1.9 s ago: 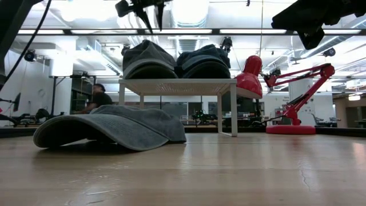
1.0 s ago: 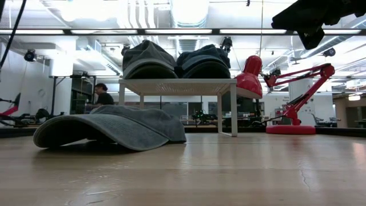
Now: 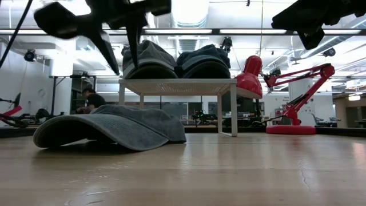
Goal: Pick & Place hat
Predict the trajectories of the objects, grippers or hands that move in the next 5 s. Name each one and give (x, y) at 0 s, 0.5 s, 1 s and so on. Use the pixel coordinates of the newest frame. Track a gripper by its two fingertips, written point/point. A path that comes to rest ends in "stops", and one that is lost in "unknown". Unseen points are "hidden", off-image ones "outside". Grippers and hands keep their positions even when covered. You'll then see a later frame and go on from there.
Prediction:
gray baseball cap: (111, 128) (111, 128) (104, 129) (98, 117) (93, 49) (104, 17) (127, 10) (145, 13) (150, 17) (148, 18) (146, 18)
robot's left gripper: (120, 70)/(137, 65) (118, 102)/(142, 96) (112, 141)/(138, 137) (127, 146)/(130, 145) (123, 63)/(123, 63) outside outside (152, 3)/(152, 3) (155, 22)/(155, 22) (159, 33)/(159, 33) (148, 14)/(149, 14)

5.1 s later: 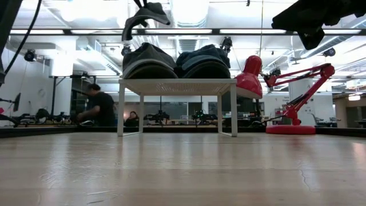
gray baseball cap: (146, 18) (148, 33) (151, 47) (153, 52) (153, 51) (153, 49) (153, 48) (153, 49) stops
robot's left gripper: (146, 13)/(146, 12) (145, 27)/(145, 27) (155, 43)/(156, 43) (161, 47)/(162, 47) (160, 46)/(162, 45) (156, 38)/(158, 37) (159, 40)/(161, 40) (157, 39)/(165, 36) (160, 24)/(168, 21) (159, 33)/(167, 31) (157, 49)/(164, 47)

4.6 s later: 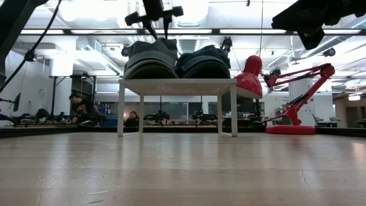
robot's left gripper: (158, 38)/(166, 36) (157, 49)/(165, 47) (160, 31)/(167, 28) (157, 7)/(164, 4) outside outside (105, 15)/(105, 6) (90, 35)/(88, 27) (85, 47)/(83, 39) (91, 64)/(89, 57) (91, 66)/(90, 60)
robot's right gripper: (273, 22)/(273, 25) (273, 22)/(273, 25) (273, 22)/(273, 25) (273, 22)/(273, 25) (273, 22)/(273, 26) (273, 22)/(273, 25) (273, 22)/(273, 25) (273, 22)/(273, 26) (273, 20)/(272, 23) (268, 4)/(267, 7) (257, 32)/(257, 34)

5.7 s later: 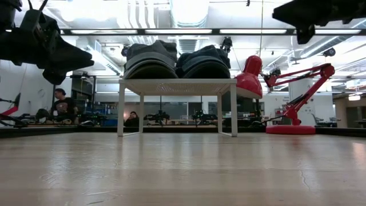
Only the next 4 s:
robot's right gripper: (272, 12)/(271, 14) (284, 28)/(283, 30) (290, 42)/(289, 44) (291, 47)/(289, 49) stops

